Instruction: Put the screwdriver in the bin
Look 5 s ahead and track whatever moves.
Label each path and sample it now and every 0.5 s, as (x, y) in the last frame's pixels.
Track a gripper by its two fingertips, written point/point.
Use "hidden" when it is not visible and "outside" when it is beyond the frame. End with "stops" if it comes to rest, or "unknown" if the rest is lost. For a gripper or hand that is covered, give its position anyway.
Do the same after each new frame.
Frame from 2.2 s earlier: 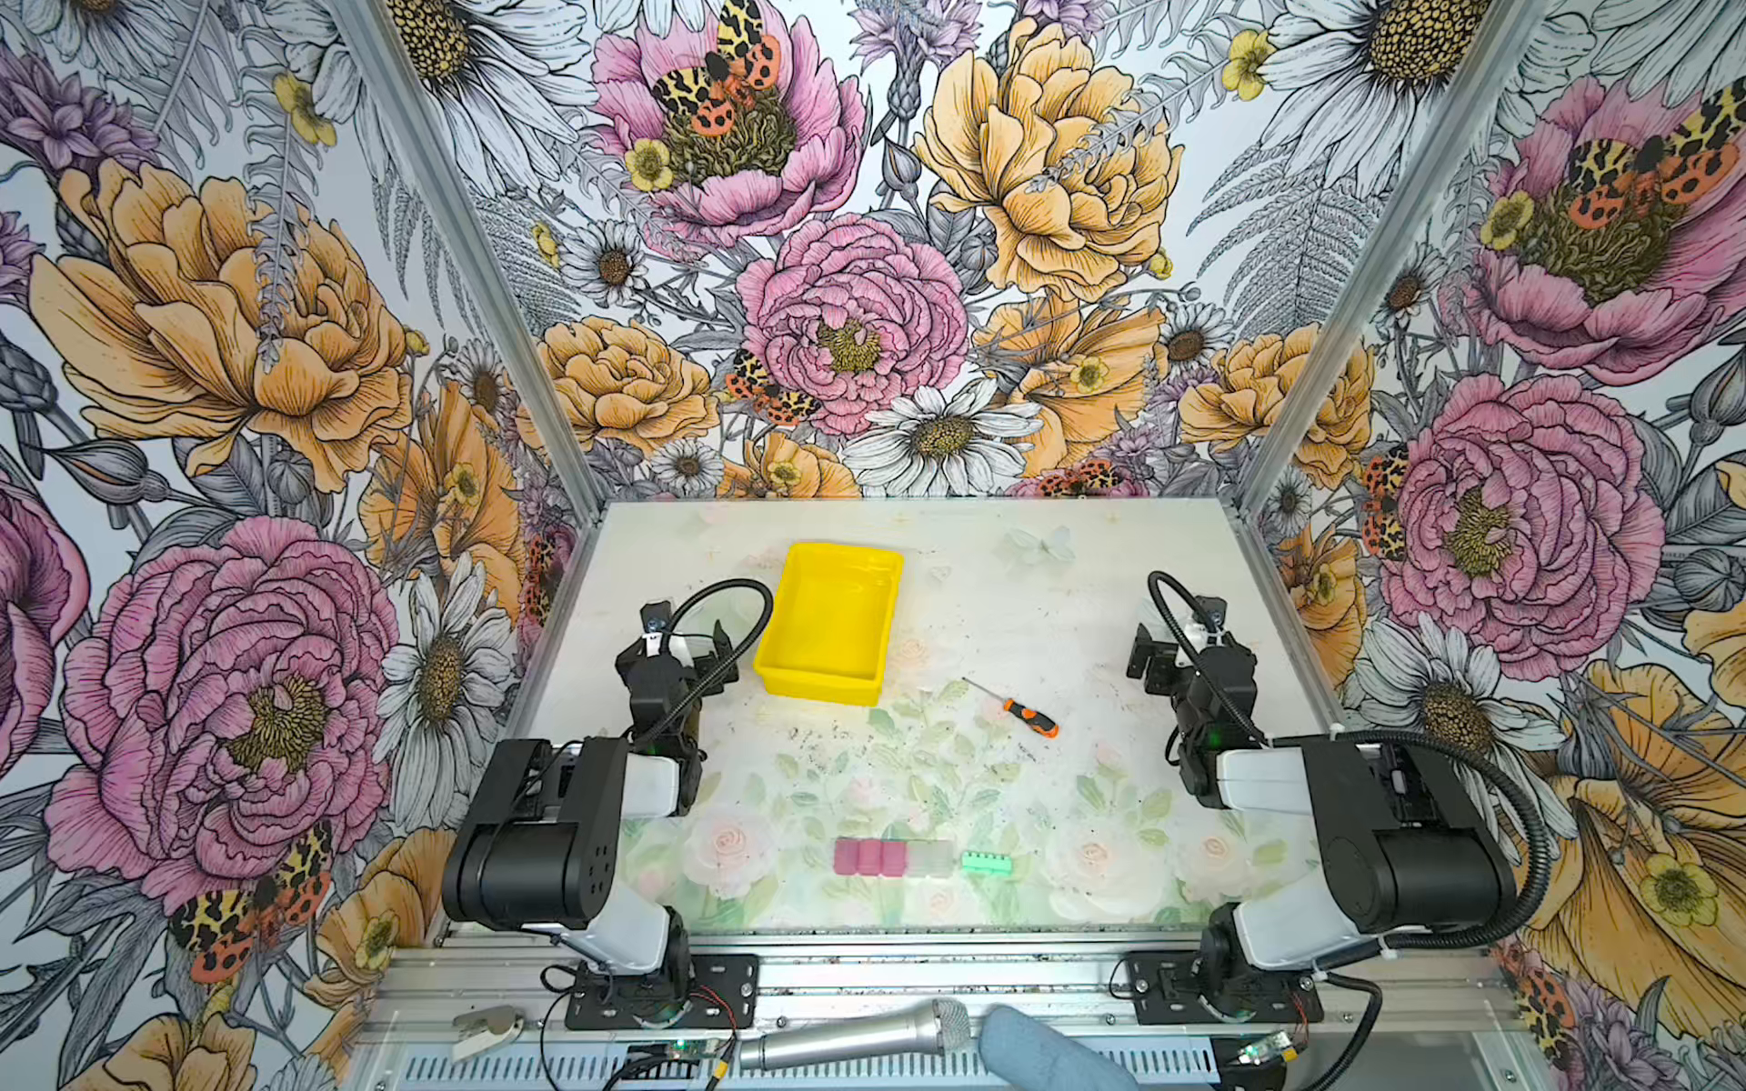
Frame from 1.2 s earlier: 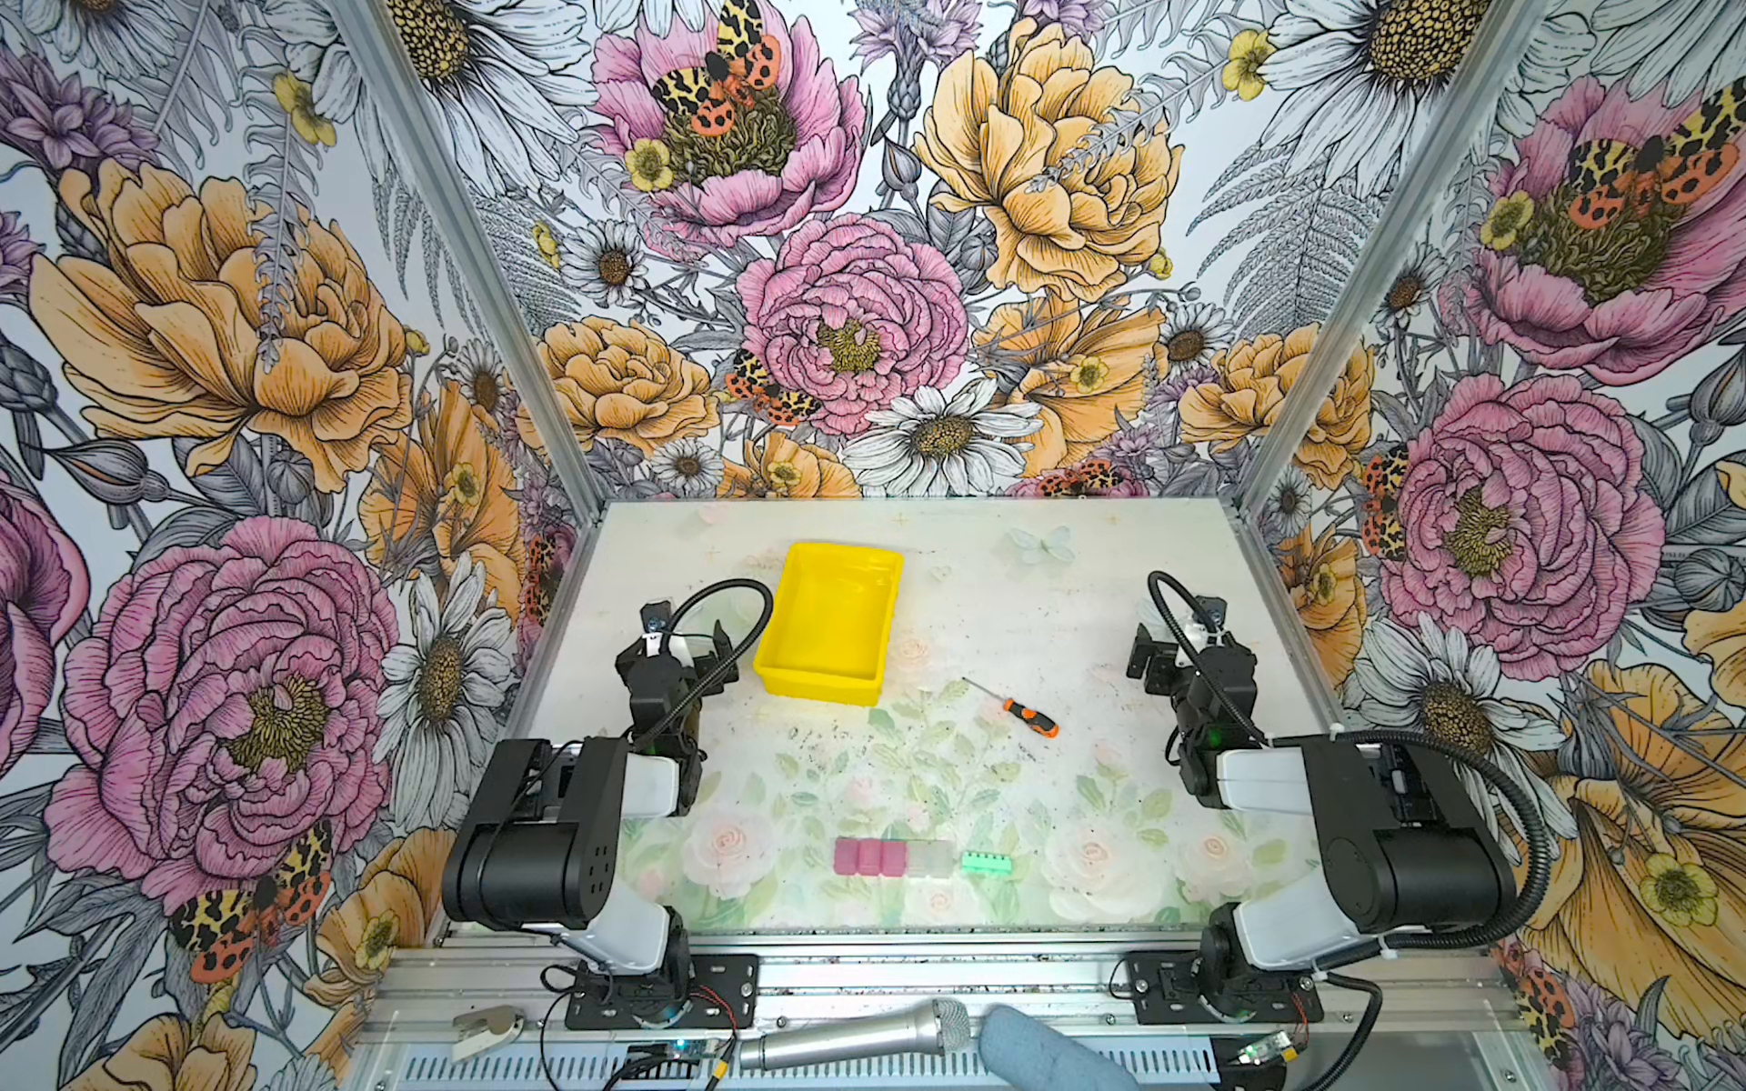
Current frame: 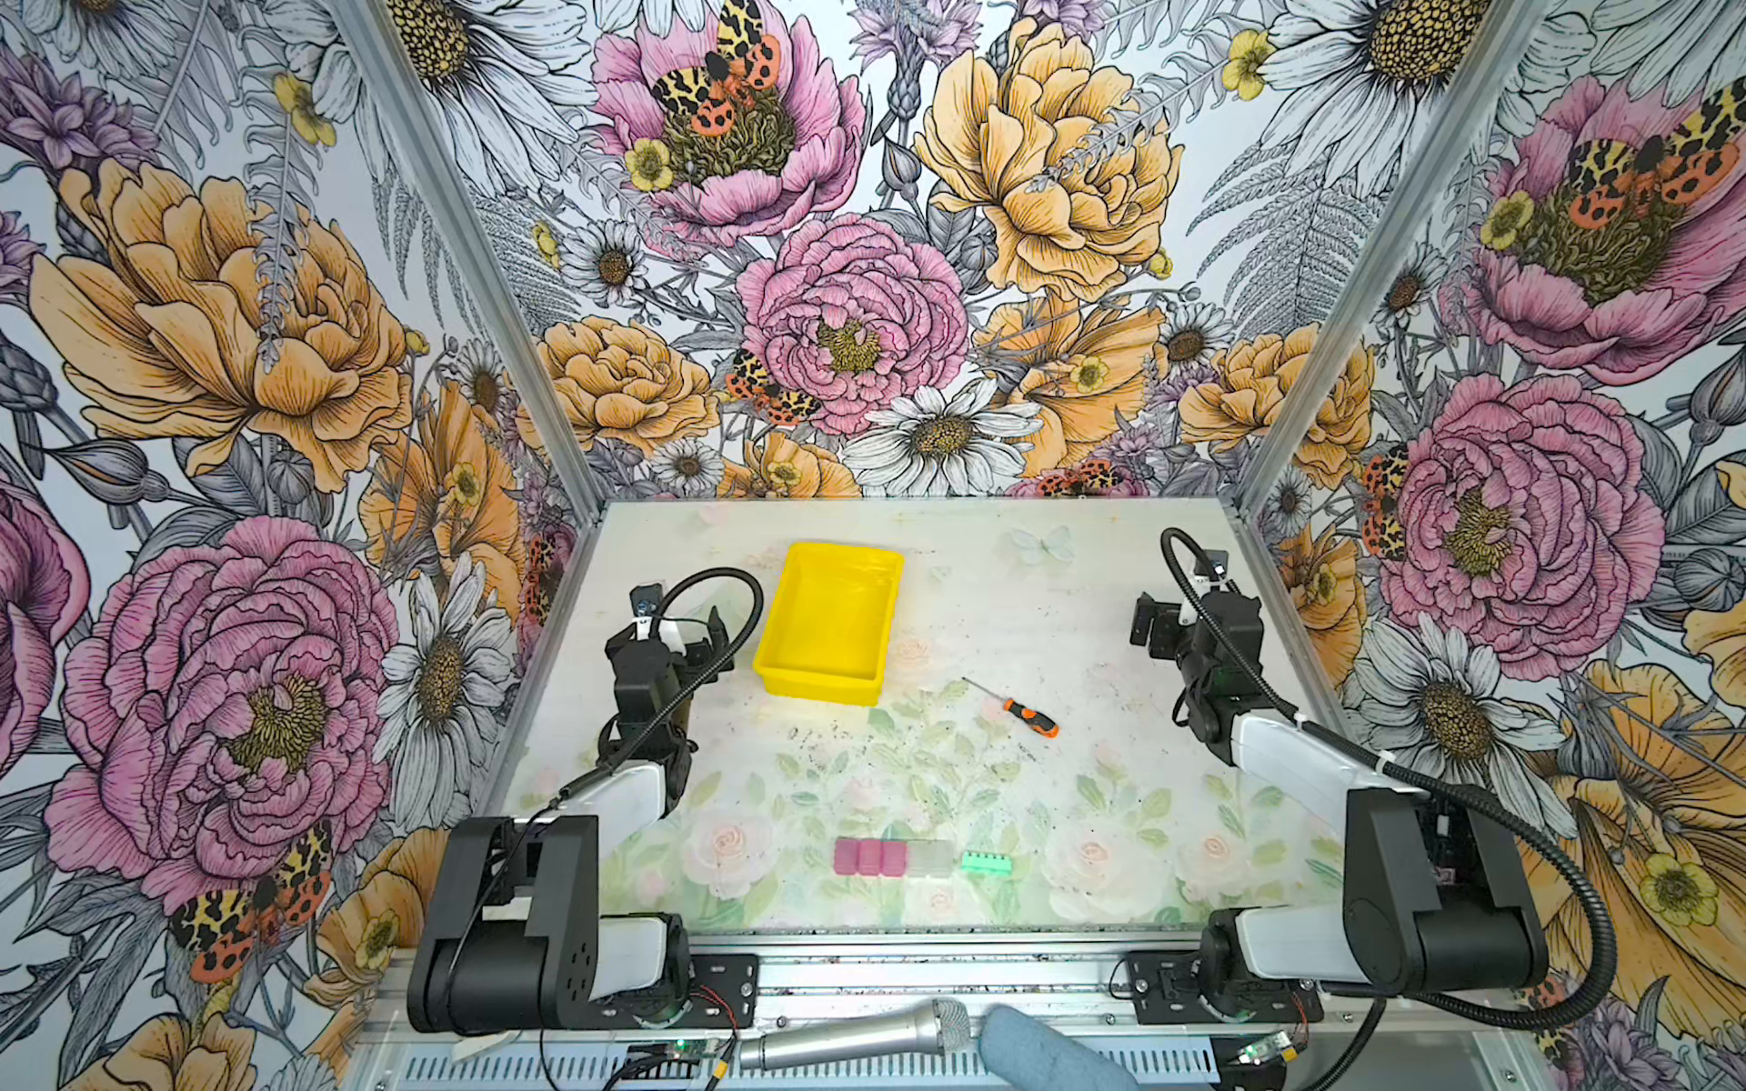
orange and black screwdriver: (1018, 709) (1018, 709) (1018, 709) (1018, 709) (1018, 709) (1018, 710) (1018, 712) (1021, 709) (1014, 718) (1006, 687) (974, 645)
robot's left gripper: (643, 621)/(715, 611) (643, 634)/(713, 616) (687, 645)/(751, 619) (764, 673)/(821, 650) (802, 684)/(858, 672) (800, 684)/(856, 673) (794, 681)/(851, 669) (783, 674)/(840, 661) stops
robot's right gripper: (1144, 597)/(1216, 603) (1134, 598)/(1213, 597) (1104, 597)/(1178, 605) (1026, 637)/(1094, 638) (989, 671)/(1050, 663) (993, 701)/(1046, 694) (1007, 722)/(1046, 717) (1019, 723)/(1034, 721) (1011, 733)/(1026, 730) (1002, 699)/(1018, 699) (972, 652)/(988, 655)

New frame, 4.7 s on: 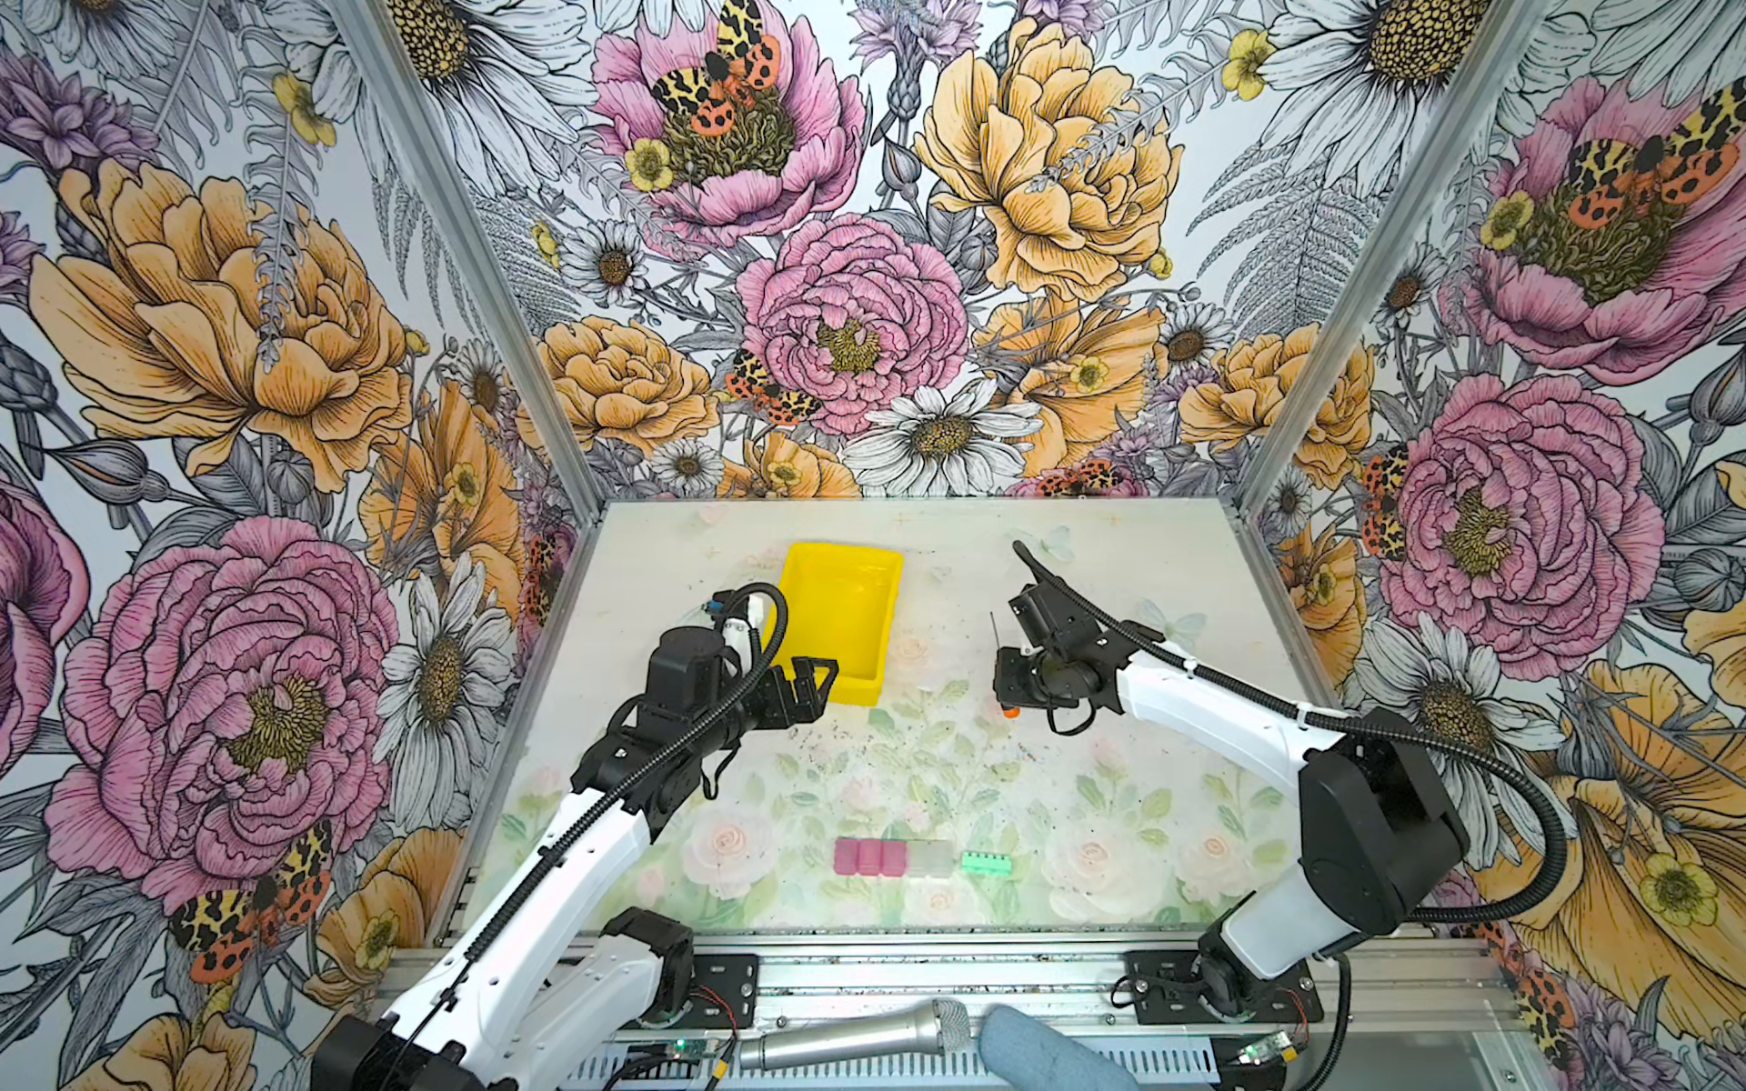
orange and black screwdriver: (1004, 674) (959, 631) (909, 603) (869, 601) (845, 603) (843, 609) (842, 612) (840, 625) stops
robot's left gripper: (774, 671)/(835, 667) (773, 673)/(834, 668) (762, 675)/(823, 667) (744, 690)/(806, 677) (739, 693)/(802, 679) (737, 695)/(800, 681) (735, 693)/(798, 679) (733, 692)/(797, 678) (731, 692)/(795, 677) (696, 685)/(764, 666) (672, 659)/(746, 659)
robot's right gripper: (995, 686)/(1011, 687) (958, 636)/(974, 640) (901, 610)/(917, 614) (853, 607)/(867, 611) (835, 612)/(849, 616) (833, 625)/(847, 629) (832, 626)/(846, 630) (827, 620)/(857, 629) (823, 606)/(861, 615) (924, 595)/(991, 606) (1134, 645)/(1210, 669)

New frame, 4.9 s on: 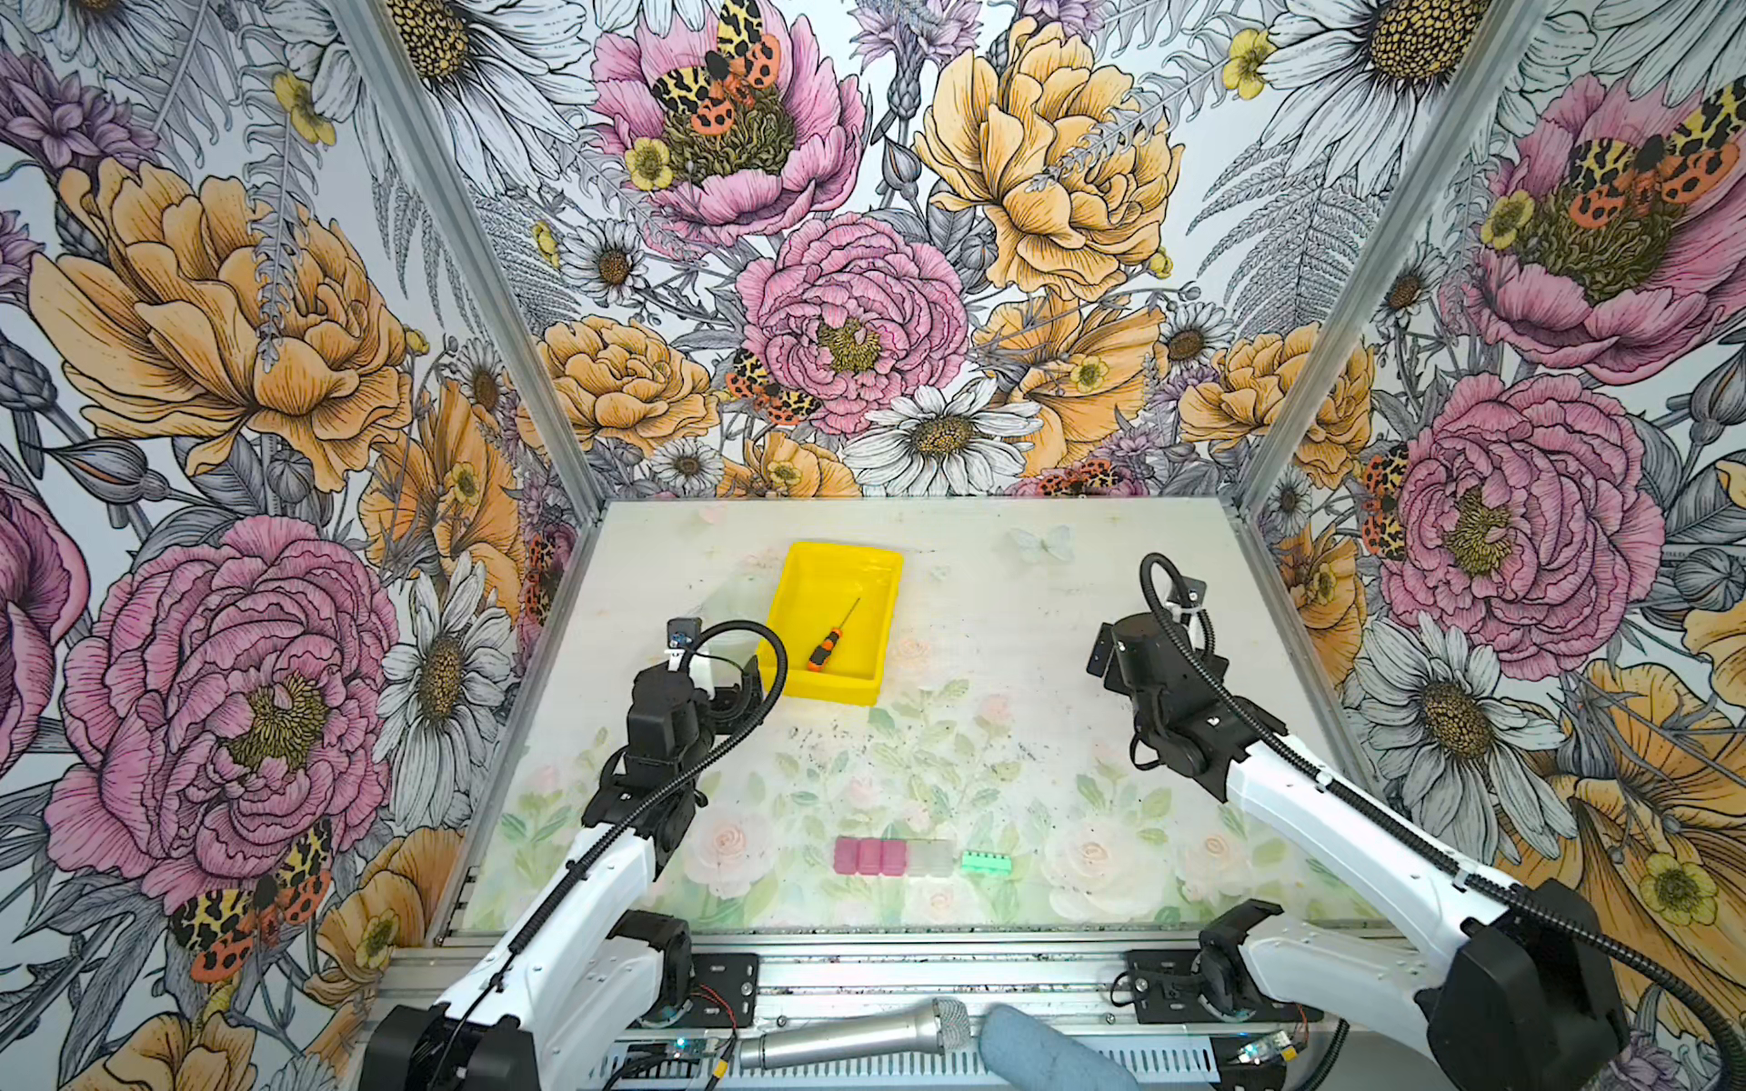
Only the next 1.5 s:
robot's left gripper: (680, 661)/(753, 661) (661, 643)/(732, 639) (656, 636)/(724, 629) (656, 633)/(724, 625)
robot's right gripper: (1115, 632)/(1191, 655) (1152, 638)/(1227, 652) stops

